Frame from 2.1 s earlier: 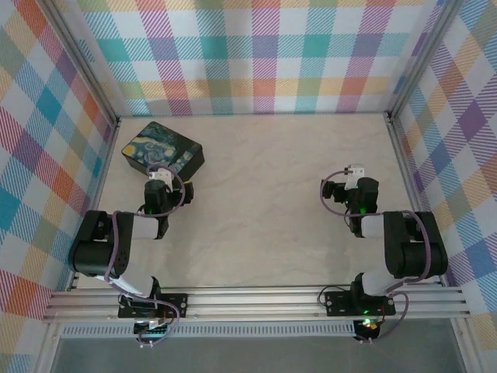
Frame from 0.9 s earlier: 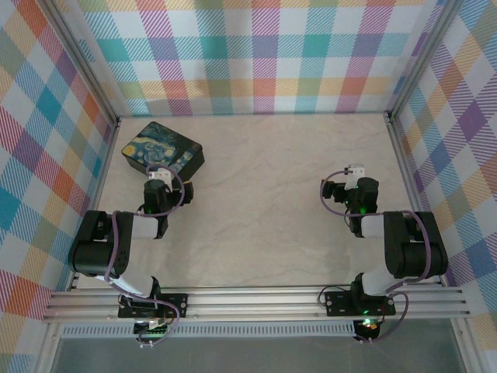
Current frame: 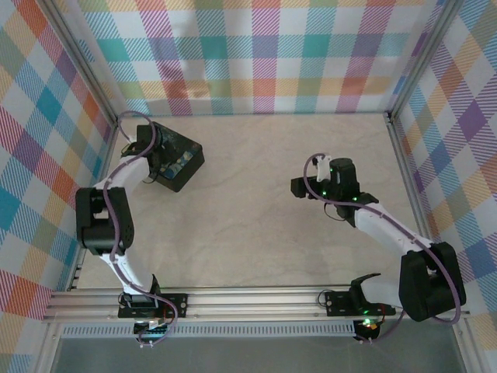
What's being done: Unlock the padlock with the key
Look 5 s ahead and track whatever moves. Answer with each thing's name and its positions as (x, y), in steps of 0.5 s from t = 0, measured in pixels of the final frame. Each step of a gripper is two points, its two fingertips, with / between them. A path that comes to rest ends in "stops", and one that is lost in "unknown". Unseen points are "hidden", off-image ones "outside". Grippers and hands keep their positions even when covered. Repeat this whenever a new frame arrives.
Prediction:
Starry Night painted box: (163, 156) (210, 158) (261, 167) (255, 172) (242, 167) (240, 162) (244, 160) stops
small metal padlock: hidden hidden (287, 164) hidden hidden (253, 183) stops
robot's left gripper: (145, 167)/(167, 152) (181, 162)/(198, 156) (226, 172)/(245, 174) (209, 172)/(230, 169) (188, 168)/(209, 158) (200, 182)/(218, 173) (213, 165)/(229, 158) (205, 175)/(225, 167) (204, 187)/(226, 181) (196, 193)/(219, 189) (197, 182)/(220, 178)
robot's right gripper: (293, 182)/(312, 179) (286, 191)/(303, 189) (282, 187)/(300, 187) (252, 201)/(267, 199) (221, 186)/(236, 184) (254, 168)/(269, 168) (329, 195)/(350, 206) (357, 212)/(374, 228) (372, 223)/(387, 240) (378, 221)/(392, 239) (374, 225)/(385, 239)

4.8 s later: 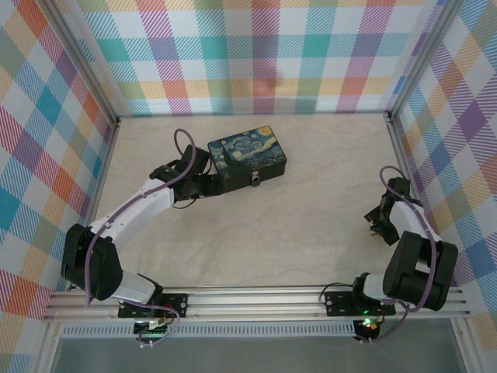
small keys on a ring: (378, 235) (377, 235) (370, 230) (362, 226) (336, 224) (284, 226) (262, 227) (261, 228) (260, 229) (258, 229) (258, 224)
robot's left gripper: (195, 190)/(218, 186) (197, 178)/(220, 174) (190, 180)/(214, 175) (189, 184)/(212, 179) (191, 191)/(213, 186) (201, 195)/(223, 190) (194, 195)/(216, 188) (199, 199)/(219, 191) (199, 203)/(219, 196) (198, 204)/(219, 197) (212, 222)/(228, 214)
robot's right gripper: (374, 222)/(388, 237) (375, 225)/(384, 238) (378, 230)/(383, 236) (379, 231)/(380, 232) (335, 207)/(335, 208) (279, 212)/(280, 212) (267, 218)/(275, 219) (263, 225)/(272, 227) (257, 223)/(263, 224) stops

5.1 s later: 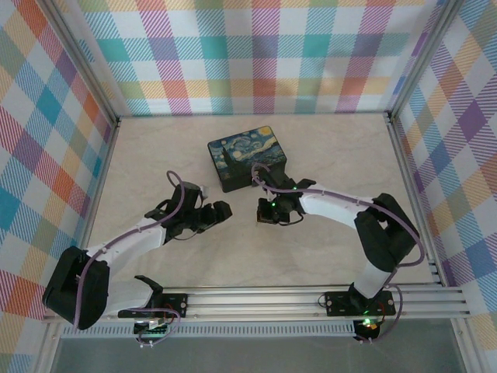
small keys on a ring: (258, 222) (245, 216) (234, 212) (228, 209) (226, 208) (225, 207) (223, 207) (219, 207) stops
robot's left gripper: (216, 221)/(230, 213) (224, 217)/(234, 204) (227, 214)/(232, 199) (229, 213)/(232, 197) (229, 212)/(232, 197) (222, 211)/(225, 200) (221, 212)/(224, 198) (218, 207)/(219, 200) stops
robot's right gripper: (259, 220)/(260, 220) (247, 215)/(247, 215) (230, 211)/(231, 211) (228, 209)/(229, 209) (226, 207)/(226, 208) (226, 208)/(226, 208) (224, 207)/(225, 207) (219, 207)/(219, 207) (219, 206)/(220, 206) (217, 202)/(217, 202) (218, 202)/(218, 202)

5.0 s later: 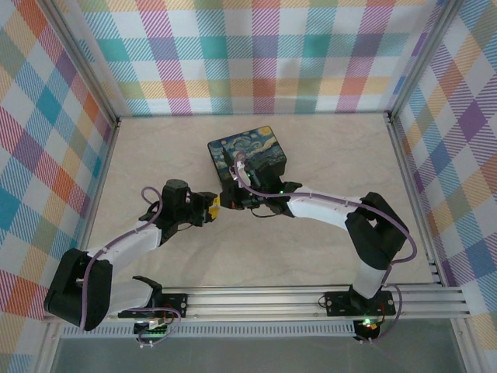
robot's left gripper: (219, 208)/(220, 200) (219, 205)/(220, 199) (220, 203)/(220, 202) (219, 209)/(221, 198) (219, 207)/(220, 197) (219, 204)/(219, 196) (218, 204)/(218, 194) (219, 203)/(218, 190) (219, 201)/(218, 189) (216, 195)/(216, 192) (214, 193)/(214, 193)

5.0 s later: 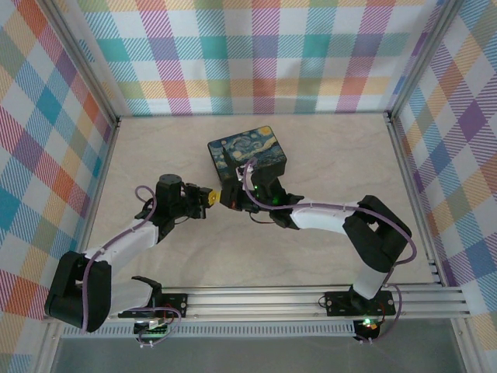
small keys on a ring: (216, 198) (217, 197) (217, 196) (218, 194) (219, 191) (221, 189) (223, 189) (223, 189) (223, 188) (221, 191) (221, 194)
robot's left gripper: (214, 193)/(214, 193) (215, 184)/(215, 184) (220, 187)/(220, 187) (223, 186)/(223, 186) (224, 184)/(224, 184) (225, 180)/(225, 180) (225, 183)/(225, 183) (225, 183)/(225, 183) (224, 182)/(224, 181) (220, 184)/(222, 181) (217, 189)/(219, 185)
robot's right gripper: (218, 197)/(218, 197) (220, 204)/(227, 205) (218, 202)/(224, 202) (217, 195)/(221, 196) (218, 191)/(223, 193) (220, 187)/(224, 189) (224, 186)/(227, 189) (223, 186)/(226, 188) (223, 186)/(223, 187) (223, 187)/(224, 187) (225, 193)/(225, 194)

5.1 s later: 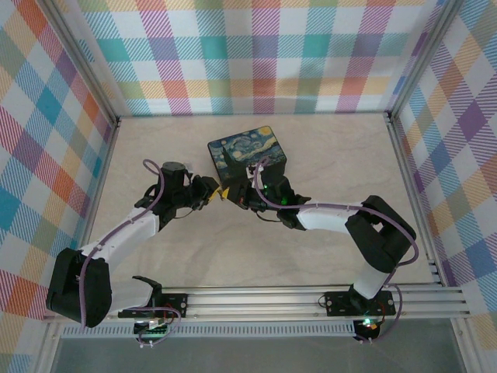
small keys on a ring: (221, 195) (221, 196) (223, 197) (225, 200) (227, 201) (230, 201) (230, 198) (232, 199) (234, 202) (247, 203) (262, 202)
robot's left gripper: (217, 189)/(219, 185) (217, 191)/(219, 188) (217, 188)/(218, 188) (218, 188)/(218, 188) (223, 191)/(223, 191) (228, 191)/(228, 191) (229, 190)/(229, 190) (230, 188)/(230, 188) (230, 187)/(230, 187) (224, 190)/(230, 185) (234, 191)/(250, 187)
robot's right gripper: (225, 194)/(225, 194) (225, 195)/(225, 195) (223, 193)/(224, 194) (226, 194)/(229, 196) (230, 196)/(237, 197) (230, 198)/(237, 197) (230, 201)/(237, 200) (230, 200)/(233, 200) (234, 201)/(234, 201) (240, 203)/(240, 203) (279, 198)/(280, 198)

